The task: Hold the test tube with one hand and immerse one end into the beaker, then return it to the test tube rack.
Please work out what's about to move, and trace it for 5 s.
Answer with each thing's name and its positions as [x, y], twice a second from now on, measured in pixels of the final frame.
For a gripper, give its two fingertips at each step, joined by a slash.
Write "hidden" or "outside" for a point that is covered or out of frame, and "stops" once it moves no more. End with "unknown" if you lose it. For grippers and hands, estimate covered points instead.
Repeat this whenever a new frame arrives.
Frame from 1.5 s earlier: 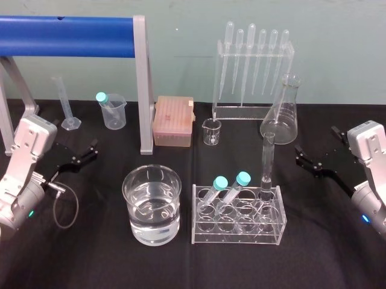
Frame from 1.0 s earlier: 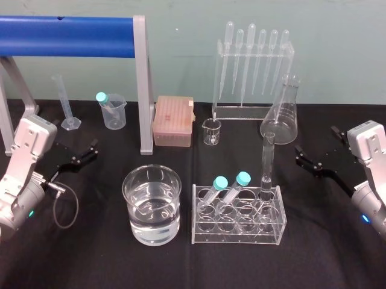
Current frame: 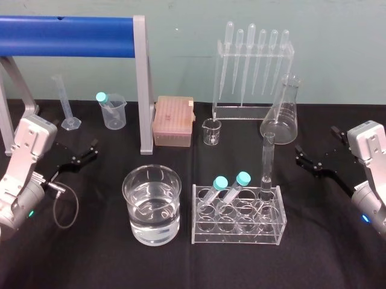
robot's right gripper: [296, 145]/[330, 129] [296, 145]/[330, 129] [303, 115]/[341, 98] [283, 105]/[318, 77] [252, 137]/[277, 110] [247, 143]/[272, 119] [245, 151]/[268, 129] [245, 155]/[268, 134] [245, 153]/[269, 133] stops

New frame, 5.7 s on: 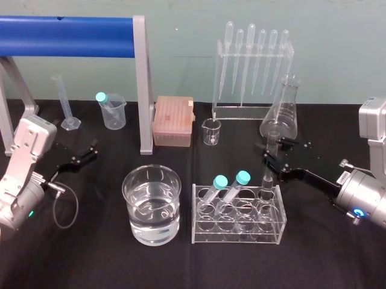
clear glass test tube: [268, 175] [267, 174] [269, 167] [275, 145] [276, 125] [274, 123] [274, 122] [274, 122] [274, 122] [268, 120] [239, 108]
robot's right gripper: [255, 145]/[262, 139] [256, 144]/[262, 139] [257, 136]/[263, 131] [269, 111]/[275, 106] [271, 88]/[278, 83] [267, 91]/[274, 86] [268, 91]/[274, 85] [268, 90]/[274, 85] [268, 90]/[274, 85] [266, 88]/[273, 83] [231, 74]/[237, 67]

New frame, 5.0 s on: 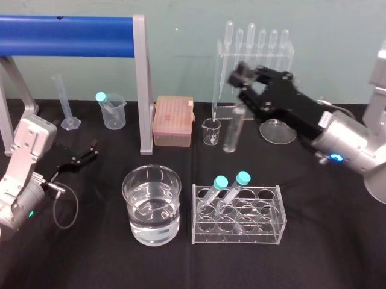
clear glass test tube: [239, 108] [188, 115] [164, 138] [152, 154] [149, 161] [149, 167] [149, 170] stops
robot's right gripper: [231, 74]/[237, 67] [174, 81]/[178, 71] [143, 110]/[146, 100] [128, 126]/[131, 117] [121, 138]/[124, 130] [124, 144]/[127, 136] stops

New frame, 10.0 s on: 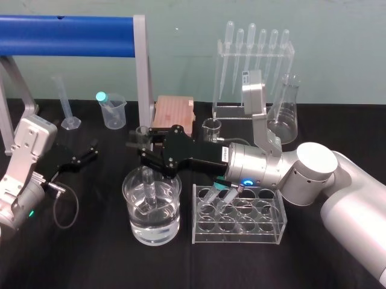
clear glass test tube: [147, 170] [149, 165] [159, 138] [201, 110] [258, 102] [293, 135] [285, 150] [275, 159] [268, 173] [267, 177] [266, 177]
robot's right gripper: [125, 145]/[128, 137] [126, 143]/[129, 135] [138, 113]/[142, 104] [174, 63]/[178, 54] [257, 66]/[263, 59] [287, 103]/[294, 97] [274, 115]/[280, 110] [261, 126]/[267, 120] [252, 144]/[258, 139] [251, 146]/[257, 141] [247, 148]/[260, 136]

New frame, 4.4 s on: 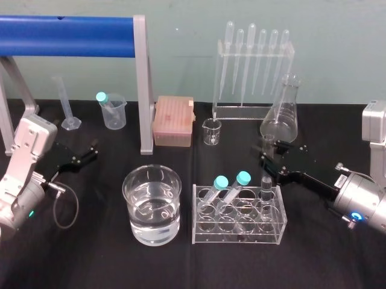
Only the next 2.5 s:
robot's right gripper: [251, 146]/[257, 141] [248, 147]/[259, 138] [243, 152]/[264, 133] [283, 81]/[316, 60] [289, 136]/[319, 128] [286, 141]/[315, 133]

